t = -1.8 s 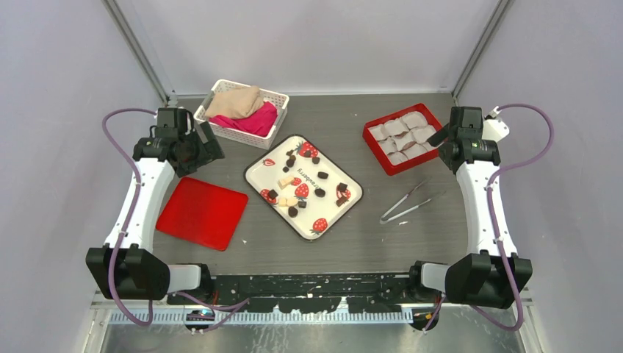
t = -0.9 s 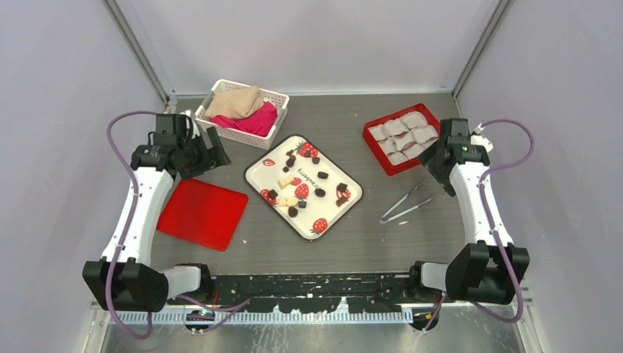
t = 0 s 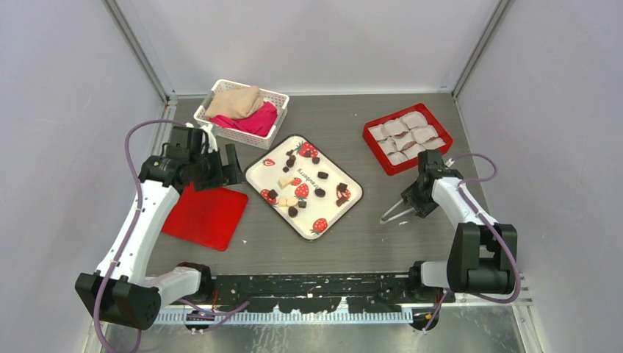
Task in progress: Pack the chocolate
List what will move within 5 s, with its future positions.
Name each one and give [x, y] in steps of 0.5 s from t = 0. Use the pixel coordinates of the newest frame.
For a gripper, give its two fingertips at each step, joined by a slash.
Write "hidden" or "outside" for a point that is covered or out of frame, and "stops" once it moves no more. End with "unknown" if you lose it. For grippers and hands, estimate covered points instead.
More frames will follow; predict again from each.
metal tongs: [410, 203] [409, 206] [408, 206] [403, 203] [388, 206] stops
robot's left gripper: [219, 185]/[245, 179] [221, 184]/[246, 178] [220, 186]/[246, 180] [220, 180]/[245, 174] [222, 164]/[247, 158] [226, 162]/[250, 156] stops
robot's right gripper: [408, 203]/[417, 214] [407, 212]/[413, 217] [408, 215]/[409, 216] [411, 212]/[412, 213] [392, 213]/[393, 213] [385, 203]/[406, 209] [377, 196]/[404, 207] [374, 212]/[399, 221] [378, 210]/[393, 217] [376, 209]/[397, 217] [377, 208]/[392, 213]

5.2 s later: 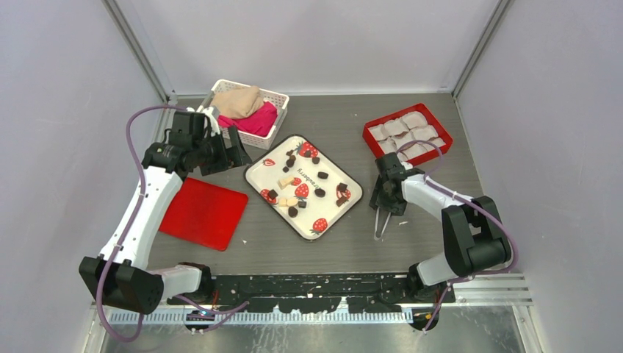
metal tongs: [385, 207] [384, 207] [379, 168] [354, 149] [349, 164] [348, 191] [352, 198] [354, 201] [351, 198] stops
robot's right gripper: [377, 208]/[392, 213] [381, 210]/[387, 212] [372, 171]/[379, 173] [346, 149]/[352, 150] [343, 173]/[349, 173] [344, 194]/[351, 193] [349, 204]/[357, 202] [350, 211]/[362, 207] [349, 206]/[363, 202] [348, 206]/[359, 202] [347, 203]/[358, 200]

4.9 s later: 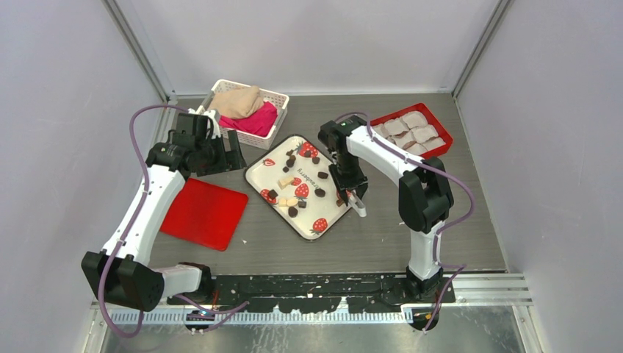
metal tongs: [350, 194] [349, 185] [377, 160] [387, 147] [384, 143] [376, 145] [369, 146] [371, 145] [372, 142] [372, 142] [361, 191]
red box with paper cups: [408, 138] [408, 138] [408, 138] [408, 138] [407, 138] [401, 140] [394, 142] stops
robot's right gripper: [348, 204]/[358, 201] [346, 196]/[357, 193] [368, 161]/[379, 161] [378, 149]/[389, 150] [378, 147]/[388, 149] [369, 150]/[378, 152] [360, 152]/[370, 154] [362, 152]/[372, 154] [361, 152]/[373, 154] [368, 143]/[374, 144] [346, 203]/[356, 203]

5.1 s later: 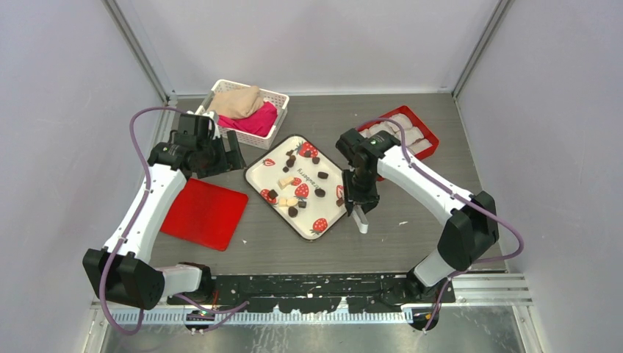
metal tongs: [357, 207] [349, 205] [347, 210] [345, 209] [345, 211] [346, 205] [346, 206] [348, 202] [361, 175] [380, 154] [379, 154]
robot's right gripper: [349, 214]/[361, 214] [339, 212]/[353, 213] [339, 213]/[353, 214] [337, 217]/[352, 217] [339, 215]/[350, 215] [340, 208]/[349, 207] [339, 214]/[353, 212] [343, 210]/[349, 209] [360, 177]/[368, 177] [375, 160]/[383, 161] [371, 162]/[379, 163]

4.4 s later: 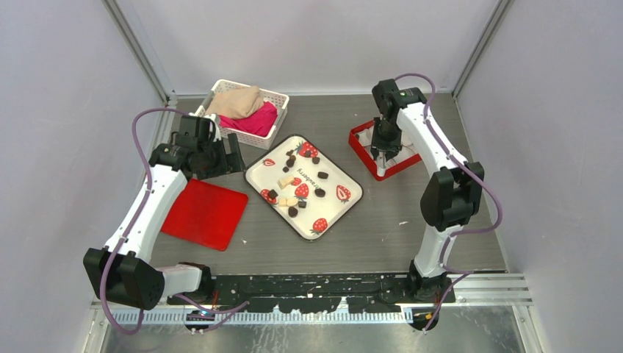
metal tongs: [381, 154] [379, 154] [378, 153] [368, 152] [347, 169] [336, 183] [335, 182] [358, 168] [388, 155] [388, 166] [387, 169]
robot's right gripper: [376, 159]/[384, 160] [371, 162]/[379, 163] [370, 162]/[380, 163] [371, 150]/[382, 152] [334, 189]/[345, 187] [332, 193]/[344, 189] [333, 188]/[343, 184] [335, 181]/[343, 179] [386, 164]/[395, 165] [384, 175]/[392, 177] [382, 176]/[390, 177]

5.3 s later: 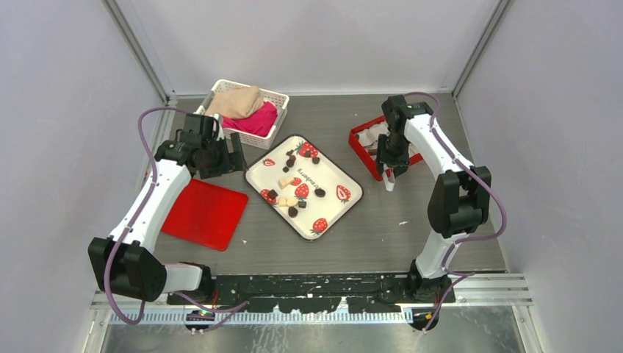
metal tongs: [387, 170] [358, 174] [337, 179] [335, 189] [334, 197] [333, 193] [362, 157] [381, 136] [385, 135] stops
robot's right gripper: [380, 176]/[392, 177] [375, 163]/[381, 163] [327, 191]/[336, 189] [332, 206]/[343, 201] [333, 206]/[344, 200] [332, 202]/[341, 197] [354, 159]/[365, 159] [375, 135]/[385, 138] [378, 139]/[387, 142] stops

